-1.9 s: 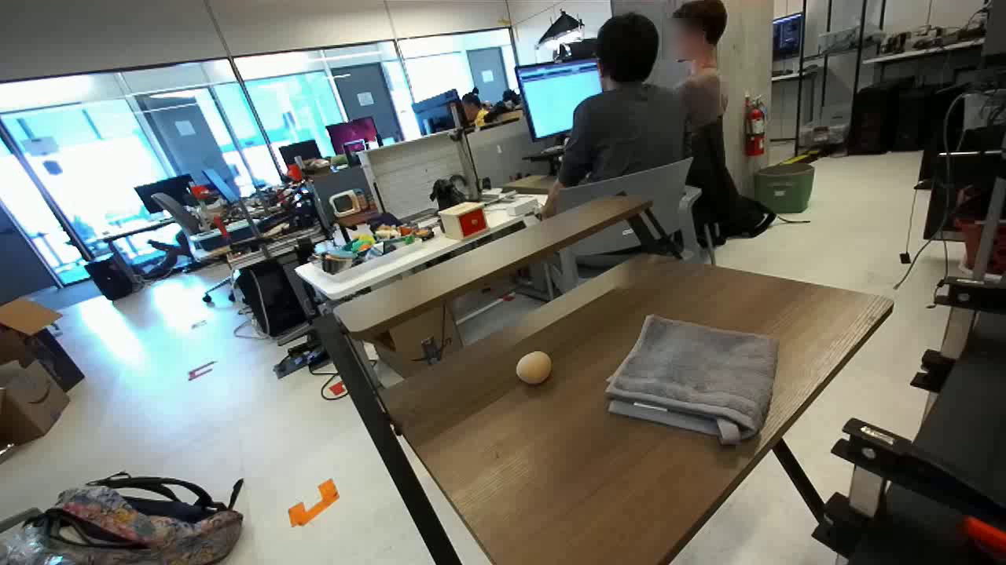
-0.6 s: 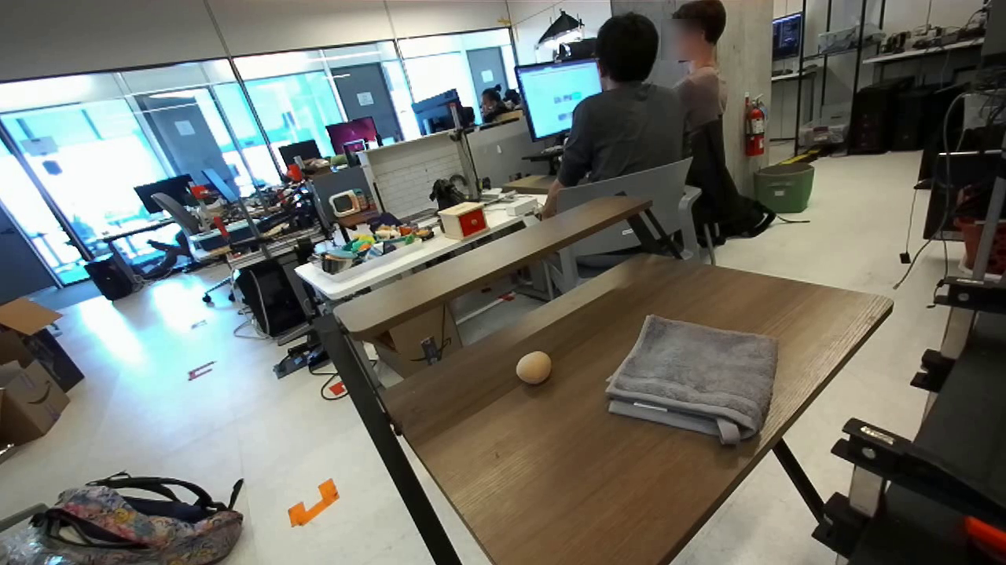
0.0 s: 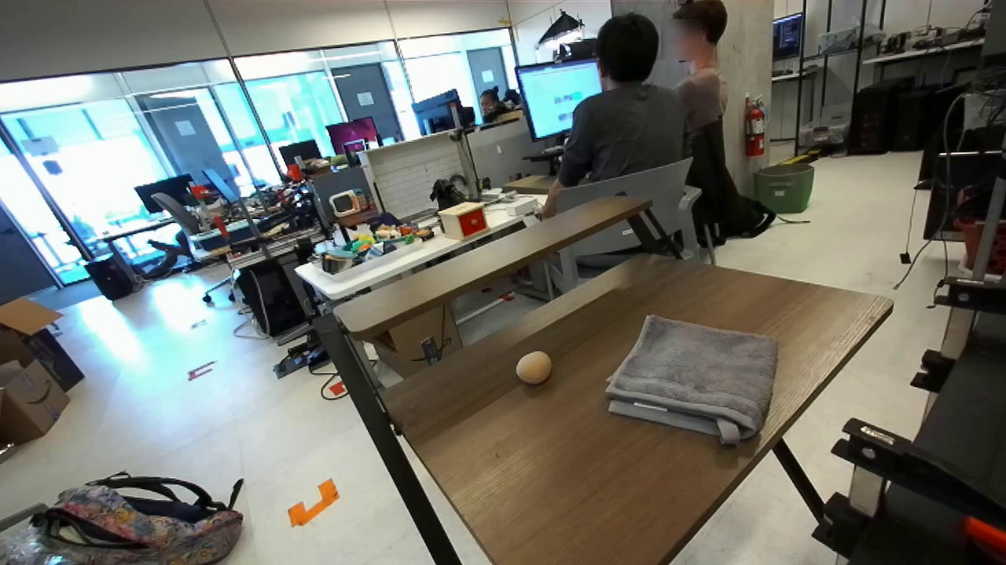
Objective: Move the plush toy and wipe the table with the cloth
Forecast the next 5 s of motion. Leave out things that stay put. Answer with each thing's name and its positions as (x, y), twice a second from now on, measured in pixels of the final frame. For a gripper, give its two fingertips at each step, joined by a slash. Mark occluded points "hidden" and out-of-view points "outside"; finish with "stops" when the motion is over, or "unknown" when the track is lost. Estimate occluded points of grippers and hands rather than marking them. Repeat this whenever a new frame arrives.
gripper: (683, 3)/outside (659, 99)/(588, 93) (642, 236)/(573, 236) (649, 239)/(579, 247) (687, 239)/(617, 255) (690, 238)/(621, 256) (615, 252)/(562, 267) (581, 275)/(533, 287) (553, 284)/(504, 301) (535, 334)/(489, 363) (550, 340)/(507, 371)

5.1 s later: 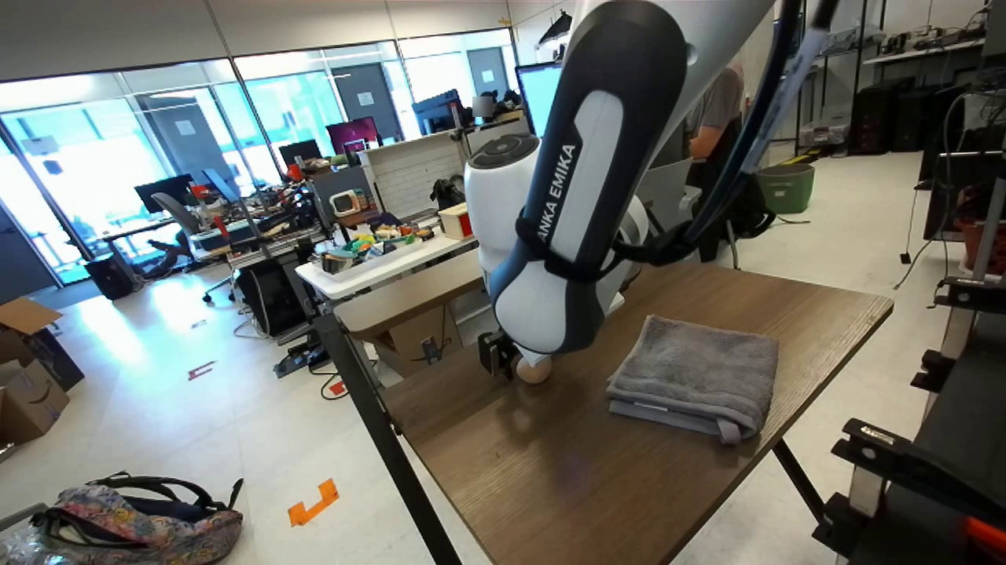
tan egg-shaped plush toy: (534, 367) (534, 367) (537, 367) (552, 354) (587, 318) (622, 282) (656, 265) (668, 264) (654, 270) (632, 278) (635, 278)
gripper: (553, 340)/(509, 372) (547, 343)/(503, 375) (551, 351)/(504, 382) (570, 359)/(537, 380) (562, 361)/(557, 364) (612, 287)/(608, 290) (676, 278)/(672, 280) (681, 269)/(676, 270) (669, 270)/(645, 277) (632, 273)/(587, 286) (612, 239)/(563, 260)

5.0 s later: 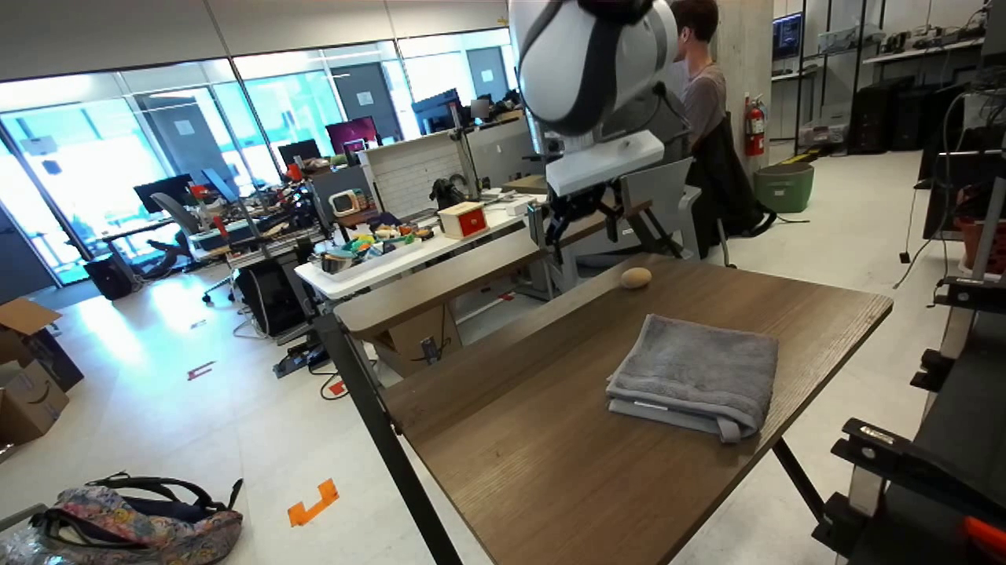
folded gray cloth: (696, 377) (696, 377) (696, 377) (696, 377) (696, 377) (696, 377) (696, 377) (702, 378) (704, 376) (700, 369) (673, 352)
gripper: (612, 239)/(563, 260) (634, 211)/(583, 239) (653, 242)/(601, 273) (694, 270)/(645, 309) (658, 319)/(604, 341) (653, 334)/(598, 355) (688, 326)/(635, 354) (707, 334)/(653, 362) (718, 362)/(662, 386) (723, 355)/(668, 378) (712, 335)/(658, 354)

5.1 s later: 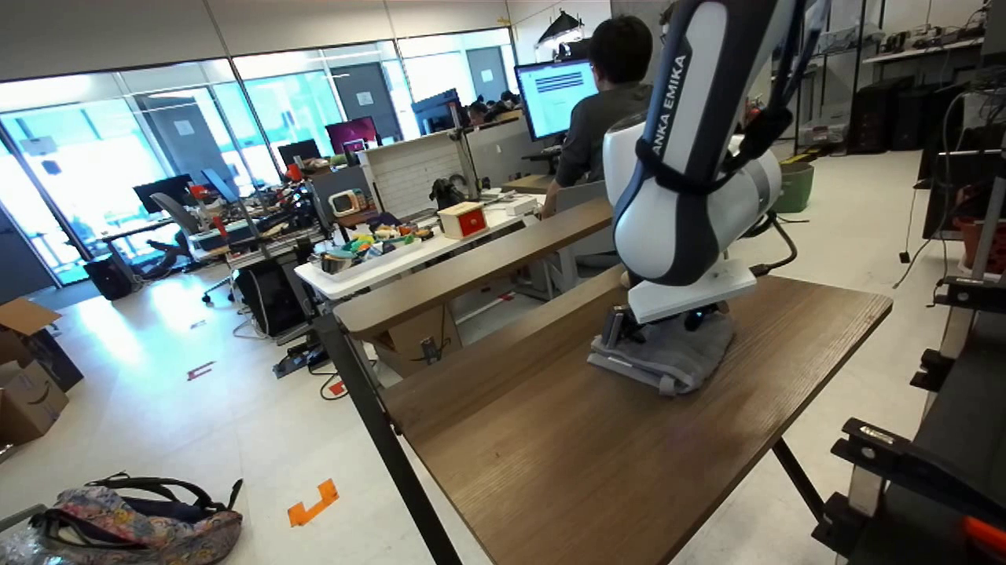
folded gray cloth: (665, 347) (635, 342) (606, 337) (558, 362) (505, 415) (519, 426) (558, 419) (558, 419) (558, 419) (552, 422) (572, 409)
gripper: (696, 339)/(641, 356) (627, 378)/(569, 390) (633, 341)/(580, 345) (609, 347)/(556, 347) (534, 405)/(472, 406) (587, 392)/(524, 411) (690, 364)/(644, 407) (653, 335)/(603, 370) (628, 343)/(573, 371) (619, 396)/(561, 425) (626, 391)/(569, 419)

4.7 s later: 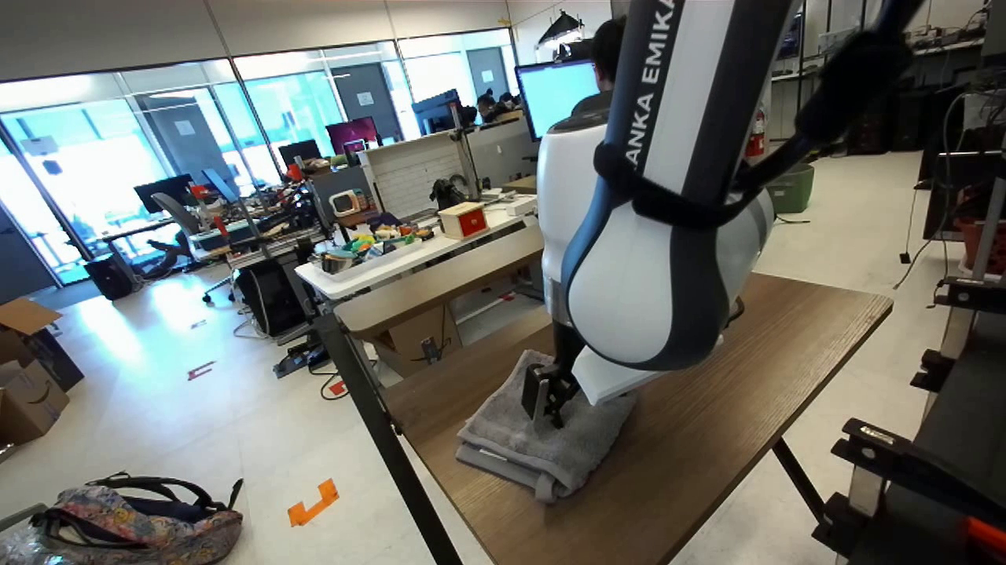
folded gray cloth: (549, 424) (588, 400) (679, 347) (679, 347) (671, 342) (671, 342) (691, 329) (740, 296) (742, 305) (743, 335) (750, 348)
gripper: (616, 396)/(558, 425) (659, 379)/(604, 408) (740, 336)/(688, 365) (738, 332)/(687, 360) (727, 285)/(672, 309) (706, 304)/(649, 321) (728, 324)/(674, 342) (779, 284)/(726, 303) (778, 288)/(725, 310) (774, 345)/(721, 375) (784, 336)/(731, 366)

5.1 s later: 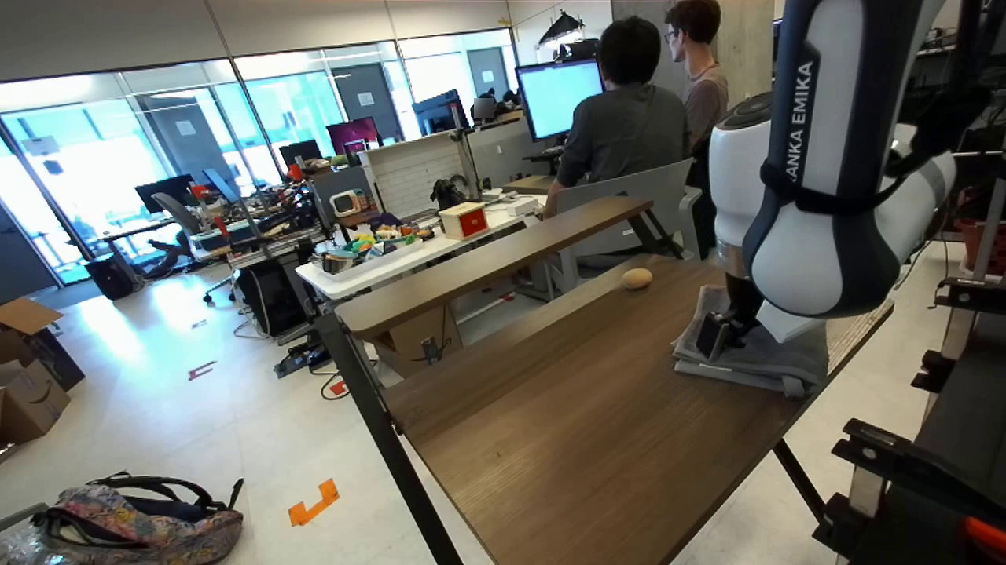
folded gray cloth: (753, 342) (758, 333) (753, 334) (713, 359) (649, 388) (621, 367) (599, 343) (601, 331) (554, 359) (569, 388) (611, 415)
gripper: (788, 330)/(735, 360) (797, 315)/(746, 345) (790, 320)/(738, 350) (752, 349)/(699, 375) (677, 396)/(616, 414) (631, 392)/(569, 402) (639, 343)/(584, 344) (640, 333)/(588, 333) (596, 356)/(542, 357) (565, 374)/(508, 378) (608, 380)/(553, 404)

